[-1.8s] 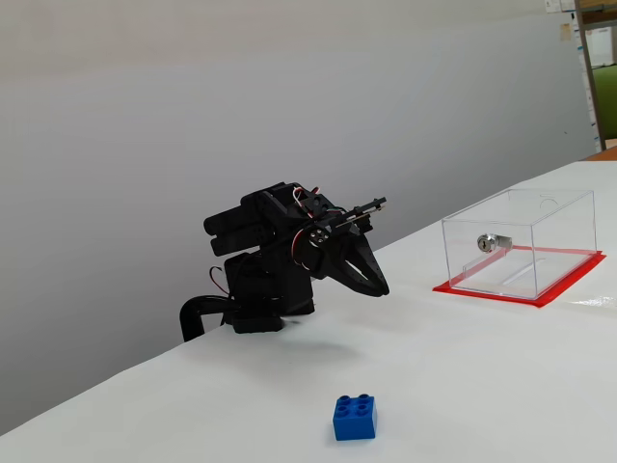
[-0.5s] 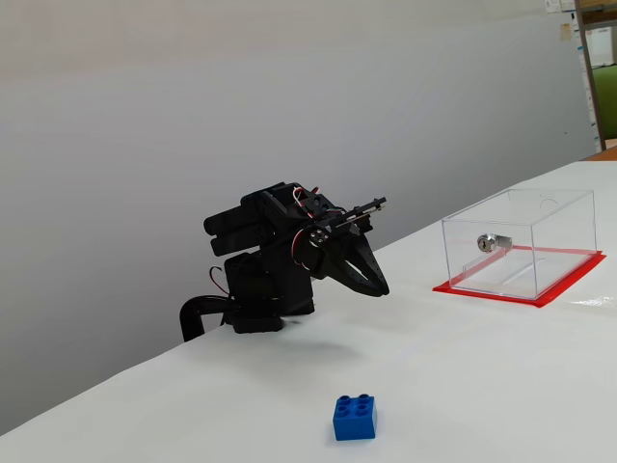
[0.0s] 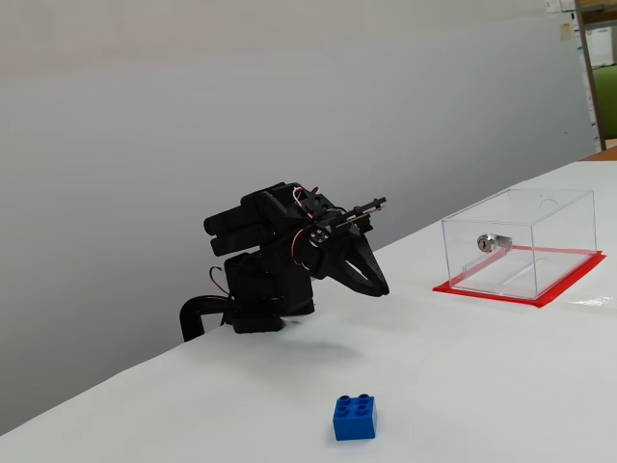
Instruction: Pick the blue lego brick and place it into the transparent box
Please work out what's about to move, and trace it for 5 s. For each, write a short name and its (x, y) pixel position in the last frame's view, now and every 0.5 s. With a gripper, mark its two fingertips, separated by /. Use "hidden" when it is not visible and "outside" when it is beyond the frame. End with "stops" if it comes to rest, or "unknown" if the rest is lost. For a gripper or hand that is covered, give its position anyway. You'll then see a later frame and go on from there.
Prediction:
robot gripper: (382, 294)/(388, 291) (382, 294)/(388, 291) (382, 294)/(388, 291) (382, 294)/(388, 291) (382, 294)/(388, 291) (382, 294)/(388, 291) (383, 292)/(388, 289) (381, 274)/(387, 271) (380, 230)/(386, 227) (374, 168)/(381, 165) (359, 141)/(368, 138)

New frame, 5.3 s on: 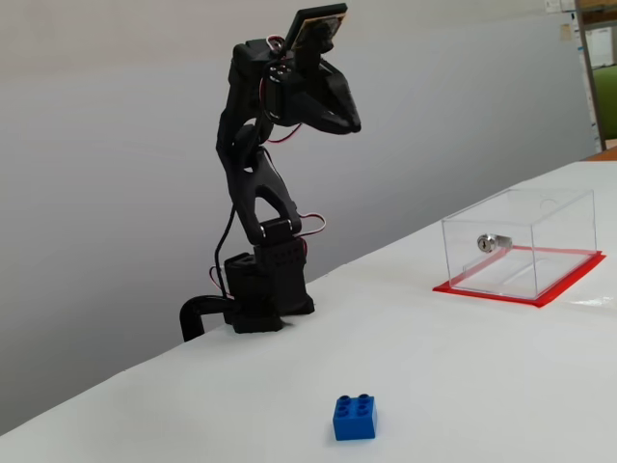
robot gripper: (349, 130)/(359, 128) (295, 199)/(335, 192) (241, 268)/(312, 257) (252, 300)/(340, 286) (268, 331)/(354, 318) (271, 350)/(358, 336) (271, 366)/(360, 351) (273, 382)/(363, 366) (282, 401)/(373, 383) (291, 420)/(383, 400) (306, 430)/(385, 411)

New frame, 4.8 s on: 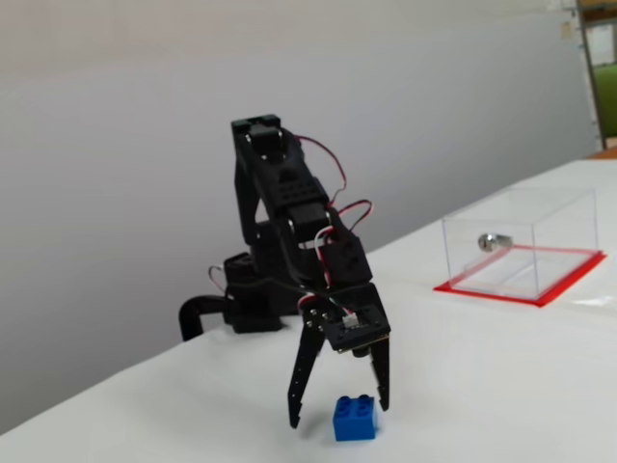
blue lego brick: (355, 418) (357, 416) (362, 409) (362, 376) (367, 271) (386, 194) (436, 155) (475, 141) (496, 138) (518, 148) (520, 156)
robot gripper: (294, 427)/(385, 409) (325, 434)/(387, 415) (343, 432)/(388, 414) (342, 397)/(387, 379) (349, 288)/(392, 269) (373, 205)/(410, 187) (438, 161)/(454, 148) (487, 145)/(491, 137) (512, 141)/(513, 137) (536, 150)/(532, 146) (537, 152)/(532, 147)

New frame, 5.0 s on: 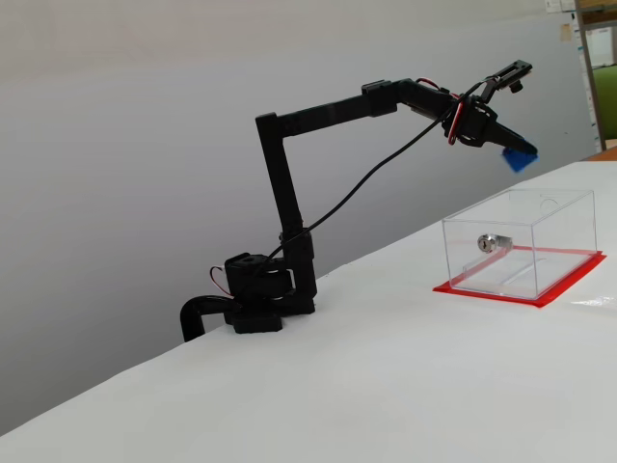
blue lego brick: (520, 156) (551, 242) (550, 247) stops
robot gripper: (537, 152)/(532, 147) (539, 154)/(526, 145) (539, 154)/(526, 145) (516, 142)/(508, 135) (493, 130)/(491, 125) (468, 128)/(469, 125) (430, 164)/(434, 161) (391, 200)/(398, 198) (398, 265)/(404, 262) (389, 266)/(395, 263) (386, 277)/(392, 274)

